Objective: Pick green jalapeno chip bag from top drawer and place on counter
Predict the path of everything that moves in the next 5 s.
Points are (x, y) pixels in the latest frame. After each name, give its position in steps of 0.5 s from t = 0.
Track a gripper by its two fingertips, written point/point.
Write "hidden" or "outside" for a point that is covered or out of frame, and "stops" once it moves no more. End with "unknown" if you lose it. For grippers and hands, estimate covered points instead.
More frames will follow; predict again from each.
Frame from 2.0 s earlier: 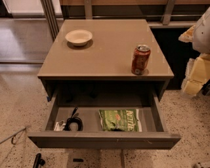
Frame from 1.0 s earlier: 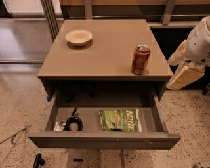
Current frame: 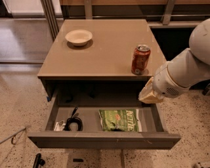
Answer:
robot gripper: (139, 96)/(139, 99) (136, 100)/(136, 103) (131, 103)/(131, 106) (124, 107)/(125, 110) (118, 110)/(118, 113) (117, 111)/(117, 114) (114, 114)/(115, 117) (113, 112)/(112, 121) (113, 106)/(111, 127) (113, 103)/(110, 131) (111, 108)/(109, 132)

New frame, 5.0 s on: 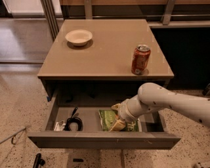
green jalapeno chip bag: (120, 121) (120, 121) (118, 118) (114, 111) (111, 104) (110, 93) (106, 81) (105, 76) (102, 66) (99, 58) (98, 57)
robot gripper: (111, 108)/(109, 132) (110, 112)/(108, 127) (109, 112)/(108, 122) (104, 103)/(102, 112) (101, 94)/(99, 105) (100, 82)/(97, 92) (97, 69)/(94, 80) (96, 64)/(93, 75) (94, 54)/(91, 64) (92, 47)/(89, 57) (91, 46)/(88, 55)

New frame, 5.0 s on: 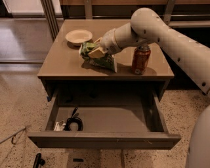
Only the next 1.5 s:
green jalapeno chip bag: (98, 57) (98, 57) (97, 59) (96, 61)
robot gripper: (91, 46)/(88, 55) (91, 46)/(88, 55) (91, 44)/(88, 58) (91, 43)/(88, 62)

